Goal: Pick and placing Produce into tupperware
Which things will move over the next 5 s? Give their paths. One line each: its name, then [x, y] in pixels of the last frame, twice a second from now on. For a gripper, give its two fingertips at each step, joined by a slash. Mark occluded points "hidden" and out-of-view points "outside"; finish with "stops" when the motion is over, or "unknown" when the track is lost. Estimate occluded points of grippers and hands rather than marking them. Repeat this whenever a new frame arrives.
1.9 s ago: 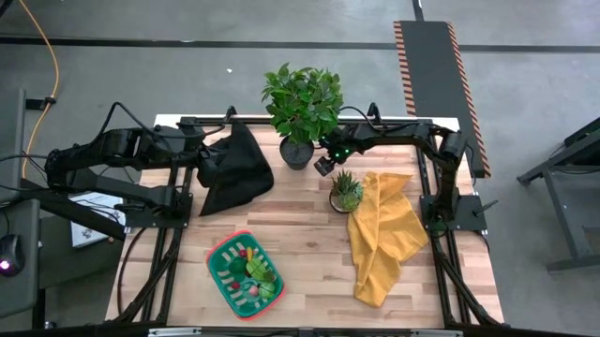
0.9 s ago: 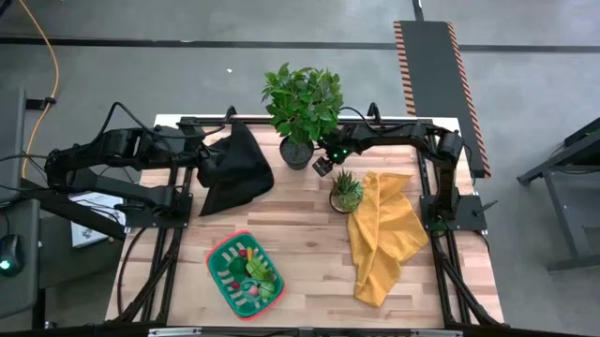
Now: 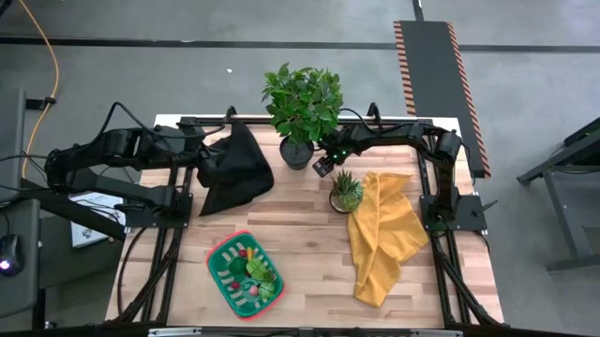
small dark toy fruit: hidden hidden hidden hidden hidden hidden hidden hidden hidden [359, 123] [358, 137]
robot's right gripper: [324, 167]/[331, 161] [328, 162]/[336, 157] [329, 162]/[336, 157] [330, 160]/[335, 157] [332, 158]/[336, 156] [335, 155]/[339, 153] [342, 142]/[347, 140] [350, 131]/[355, 129] [357, 122]/[361, 120] [357, 121]/[361, 120] [355, 134]/[358, 131]

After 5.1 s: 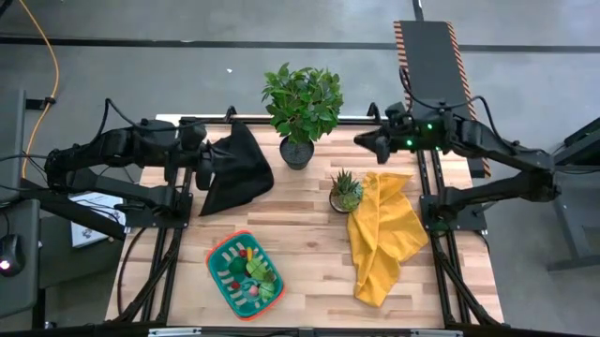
small dark toy fruit: [357, 140] [357, 180] [348, 200] [332, 208] [319, 214] [313, 214] [309, 214] stops
robot's left gripper: [237, 157]/[237, 158] [242, 167]/[242, 167] [269, 186]/[269, 186] [284, 198]/[284, 198] [289, 186]/[291, 189] [298, 192]/[299, 193] [302, 198]/[304, 199] stops
robot's right gripper: [354, 139]/[356, 137] [355, 185]/[354, 179] [345, 212]/[344, 206] [327, 226]/[325, 219] [318, 219]/[317, 212] [309, 218]/[309, 211] [307, 219]/[307, 212] stops

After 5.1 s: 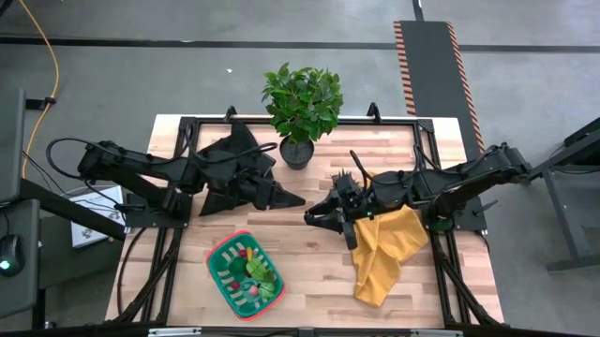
small dark toy fruit: [307, 216] [303, 220] [304, 220] [304, 220] [304, 220] [305, 219] [305, 219] [305, 219] [305, 219] [288, 229] [260, 246]
robot's left gripper: [305, 200]/[305, 201] [309, 206]/[309, 207] [308, 209]/[308, 210] [307, 212]/[307, 213] [307, 213]/[307, 214] [307, 213]/[307, 214] [306, 213]/[306, 213] [307, 213]/[307, 213] [307, 212]/[307, 212] [304, 213]/[304, 213] [264, 243]/[264, 243]
robot's right gripper: [306, 222]/[306, 215] [302, 226]/[301, 219] [302, 224]/[302, 217] [302, 224]/[302, 217] [302, 224]/[302, 217] [303, 224]/[302, 217] [302, 223]/[302, 216] [302, 223]/[302, 216] [303, 225]/[302, 216] [314, 219]/[314, 206] [343, 208]/[345, 195]

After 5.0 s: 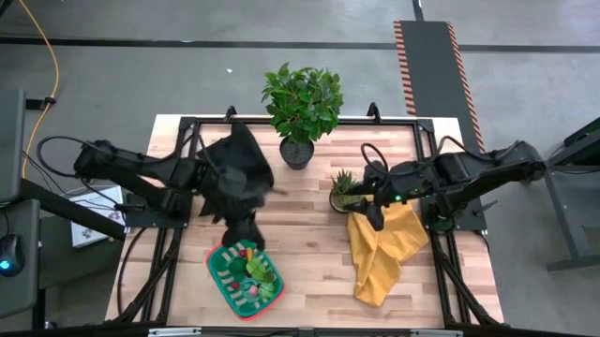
small dark toy fruit: [260, 246] [239, 275] [245, 285] [251, 286] [252, 283] stops
robot's left gripper: [264, 243]/[264, 243] [247, 256]/[247, 256] [244, 273]/[244, 273] [248, 276]/[248, 276] [249, 278]/[249, 278] [249, 274]/[253, 280] [250, 219]/[250, 220] [231, 180]/[231, 180] [192, 166]/[192, 166] [197, 177]/[197, 177] [206, 195]/[206, 195]
robot's right gripper: [343, 208]/[345, 195] [343, 202]/[347, 190] [345, 203]/[349, 190] [346, 203]/[349, 191] [346, 204]/[349, 191] [347, 204]/[350, 191] [346, 198]/[350, 185] [341, 182]/[347, 172] [341, 159]/[346, 152] [346, 148]/[353, 143] [347, 149]/[354, 145]

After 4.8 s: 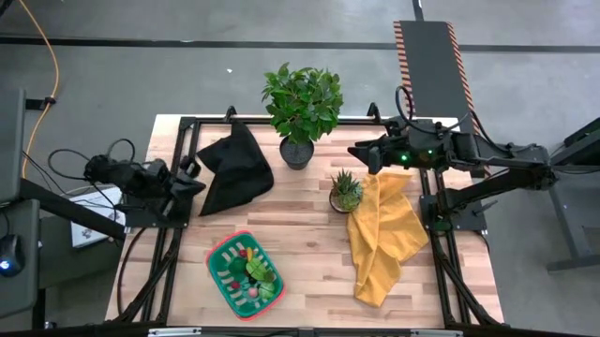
robot's left gripper: [206, 186]/[206, 186] [206, 203]/[206, 203] [222, 195]/[222, 195] [234, 202]/[234, 202] stops
robot's right gripper: [347, 149]/[354, 145] [348, 150]/[355, 147] [348, 151]/[355, 147] [349, 149]/[356, 145] [386, 129]/[386, 125] [403, 160]/[402, 160] [399, 170]/[399, 170] [403, 163]/[403, 163] [392, 174]/[392, 174] [384, 184]/[384, 184] [376, 193]/[376, 193]

